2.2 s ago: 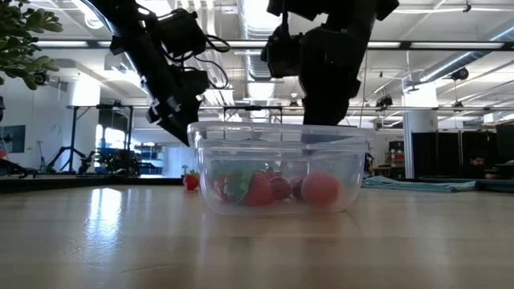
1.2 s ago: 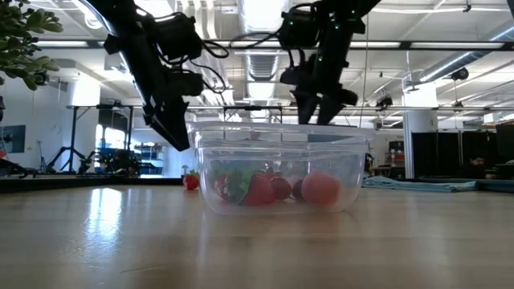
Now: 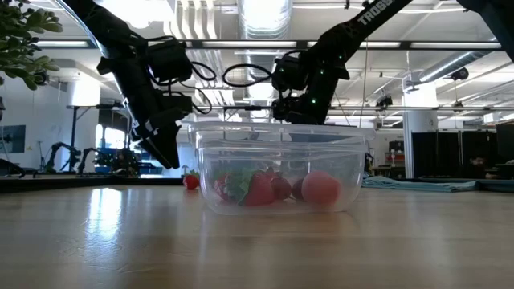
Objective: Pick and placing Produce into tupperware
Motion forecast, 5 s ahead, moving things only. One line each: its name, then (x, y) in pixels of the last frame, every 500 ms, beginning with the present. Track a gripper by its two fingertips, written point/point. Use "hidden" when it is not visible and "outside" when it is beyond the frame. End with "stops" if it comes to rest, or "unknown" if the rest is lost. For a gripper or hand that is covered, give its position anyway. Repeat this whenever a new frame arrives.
small red fruit: (273, 177) (273, 177) (273, 177) (273, 177) (273, 177) (276, 164) (281, 138) (286, 133) (291, 168) (294, 184) (295, 184)
robot's right gripper: (291, 166)/(296, 166) (291, 179)/(297, 179) (282, 176)/(287, 175) (289, 184)/(292, 181) (288, 184)/(291, 182) (289, 188)/(291, 186) (287, 164)/(290, 164) (283, 109)/(284, 117) (294, 143)/(297, 150) (289, 137)/(303, 142) (301, 168)/(299, 165)

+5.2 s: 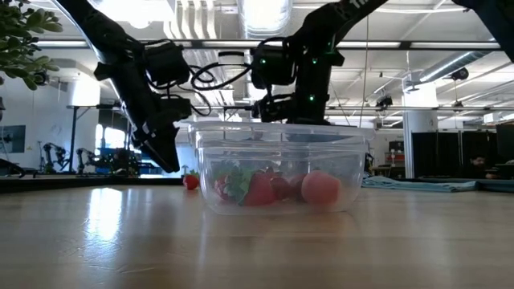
small pink peach: hidden hidden hidden hidden (285, 132) (286, 118) (278, 167) (278, 182) stops
robot's left gripper: (171, 171)/(177, 170) (168, 175)/(174, 175) (169, 174)/(175, 174) (170, 174)/(176, 174) (170, 174)/(176, 173) (187, 164)/(194, 162) (206, 149)/(214, 145) (208, 147)/(216, 142) (211, 143)/(219, 139) (221, 127)/(225, 116) (220, 124)/(223, 112)
robot's right gripper: (298, 178)/(296, 174) (293, 182)/(292, 180) (293, 193)/(293, 190) (294, 189)/(294, 187) (279, 131)/(280, 133) (280, 109)/(278, 117) (287, 142)/(291, 152) (272, 119)/(288, 130) (277, 131)/(284, 135) (290, 144)/(289, 145) (289, 159)/(285, 158)

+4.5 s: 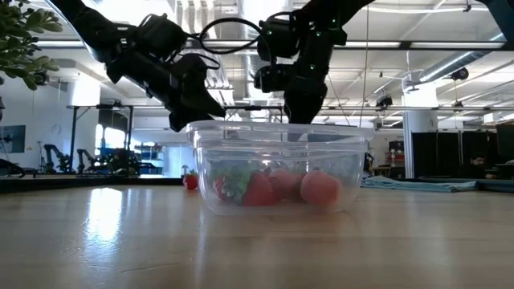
small red fruit: hidden hidden hidden hidden hidden hidden hidden (285, 157) (289, 136) (294, 160) (289, 177)
robot's left gripper: (221, 127)/(225, 116) (220, 124)/(223, 112) (221, 120)/(224, 108) (219, 120)/(223, 108) (207, 124)/(210, 115) (206, 125)/(210, 118) (206, 126)/(210, 119) (201, 130)/(205, 124) (201, 131)/(204, 125) (206, 125)/(210, 119) (185, 146)/(188, 144)
robot's right gripper: (290, 144)/(289, 145) (289, 159)/(285, 158) (286, 173)/(282, 170) (284, 175)/(285, 173) (281, 178)/(281, 176) (280, 182)/(280, 181) (282, 183)/(283, 183) (283, 155)/(284, 156) (285, 123)/(286, 127) (284, 122)/(290, 133) (270, 73)/(282, 87)

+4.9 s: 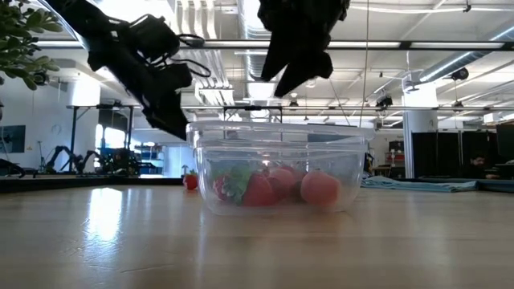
red strawberry with green leaves: (191, 181) (191, 181) (191, 181) (191, 180) (189, 178) (206, 118) (214, 99) (220, 149) (225, 189) stops
robot's left gripper: (191, 139)/(194, 136) (182, 165)/(194, 161) (184, 181)/(194, 180) (188, 180)/(199, 180) (187, 183)/(193, 183) (210, 127)/(213, 120) (223, 109)/(221, 97) (254, 126)/(266, 100) (199, 103)/(209, 85) (159, 125)/(172, 116) (151, 133)/(164, 125)
robot's right gripper: (265, 80)/(277, 94) (299, 53)/(312, 63) (305, 60)/(317, 66) (304, 61)/(317, 67) (304, 61)/(317, 67) (305, 61)/(317, 67) (317, 69)/(330, 75) (318, 71)/(329, 76) (300, 121)/(306, 127) (269, 149)/(290, 163) (262, 161)/(287, 174)

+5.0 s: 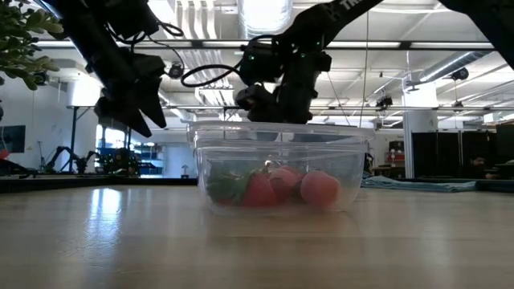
small pink peach: hidden hidden hidden hidden (267, 128) (290, 57) (288, 180) stops
robot's left gripper: (151, 133)/(164, 125) (153, 133)/(166, 124) (153, 133)/(166, 125) (156, 131)/(169, 123) (162, 129)/(174, 118) (167, 134)/(179, 123) (176, 157)/(191, 144) (186, 145)/(199, 132) (183, 151)/(192, 145) (184, 160)/(196, 156) (185, 172)/(196, 169)
robot's right gripper: (262, 161)/(287, 174) (251, 174)/(273, 184) (256, 183)/(276, 191) (258, 183)/(269, 188) (261, 123)/(268, 129) (291, 52)/(294, 65) (292, 70)/(294, 86) (278, 98)/(294, 107) (266, 149)/(276, 154) (276, 167)/(281, 168) (273, 178)/(278, 178)

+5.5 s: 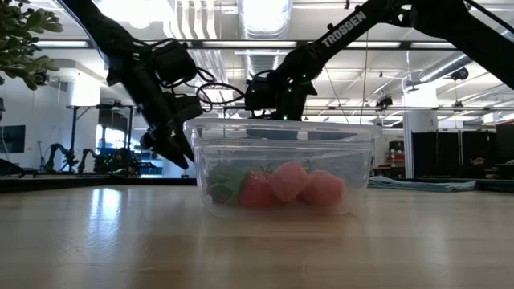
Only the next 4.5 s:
robot's right gripper: (269, 180)/(273, 180) (270, 185)/(276, 185) (272, 186)/(276, 186) (273, 185)/(276, 185) (261, 177)/(266, 179) (252, 174)/(258, 176) (255, 177)/(262, 178) stops

